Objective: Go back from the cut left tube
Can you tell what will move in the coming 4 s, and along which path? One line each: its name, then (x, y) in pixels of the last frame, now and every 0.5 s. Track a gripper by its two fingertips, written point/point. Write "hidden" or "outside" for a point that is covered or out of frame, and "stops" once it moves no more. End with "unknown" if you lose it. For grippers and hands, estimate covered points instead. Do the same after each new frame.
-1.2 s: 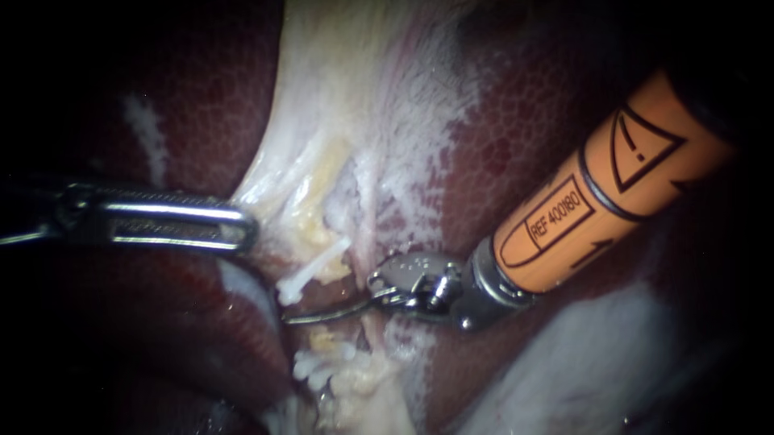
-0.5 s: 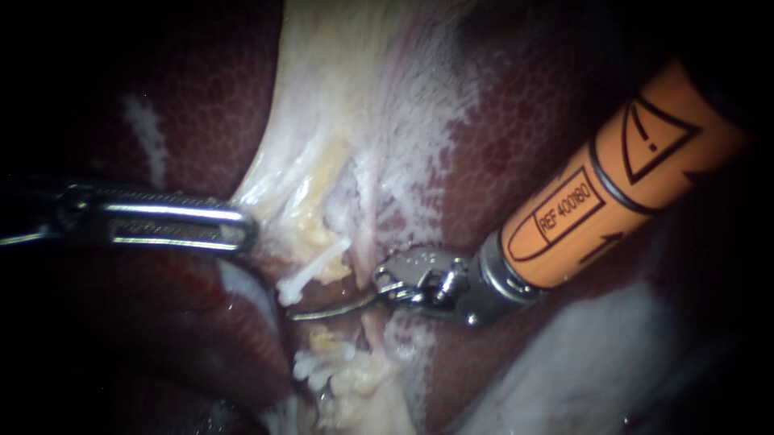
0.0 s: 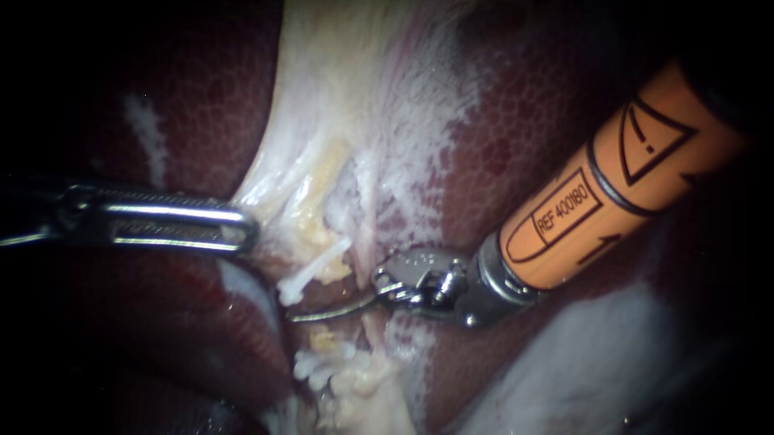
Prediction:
left gripper (forceps): (252, 222)/(253, 243) (252, 222)/(253, 243) (252, 222)/(253, 243) (252, 222)/(253, 243) (252, 223)/(253, 244) (252, 224)/(253, 244) (264, 226)/(265, 246) (284, 231)/(285, 251) (304, 236)/(305, 255)
right gripper (scissors): (289, 318)/(289, 320) (293, 325)/(296, 331) (293, 329)/(300, 342) (325, 319)/(346, 342) (399, 282)/(433, 326) (441, 244)/(474, 309) (452, 225)/(478, 298) (459, 215)/(482, 290) (466, 204)/(485, 282)

